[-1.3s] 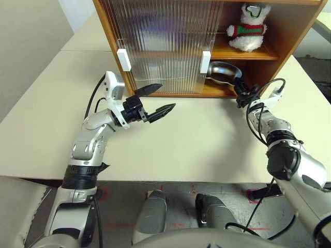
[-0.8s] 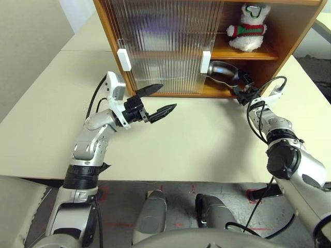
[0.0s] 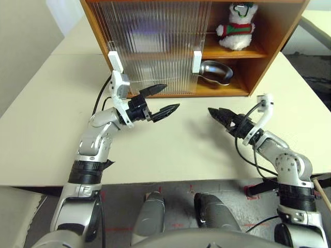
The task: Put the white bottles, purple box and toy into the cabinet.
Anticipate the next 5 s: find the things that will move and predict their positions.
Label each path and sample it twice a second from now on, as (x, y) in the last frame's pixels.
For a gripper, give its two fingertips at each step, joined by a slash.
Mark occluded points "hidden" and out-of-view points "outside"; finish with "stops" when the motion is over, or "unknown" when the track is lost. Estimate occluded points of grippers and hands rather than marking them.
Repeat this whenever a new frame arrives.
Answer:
ribbed sliding door with white handle: (158, 47) (158, 46) (159, 46) (159, 45) (159, 45) (172, 45) (187, 45) (207, 45) (233, 45) (230, 45) (229, 45)
right gripper: (219, 108)/(208, 108) (198, 93)/(190, 96) (180, 78)/(178, 79) (178, 63)/(177, 65) (187, 59)/(186, 61) (200, 59)/(199, 61) (214, 59)/(213, 61) (234, 60)/(233, 63) (261, 63)/(260, 65) (258, 69)/(257, 72) (252, 77)/(251, 80)

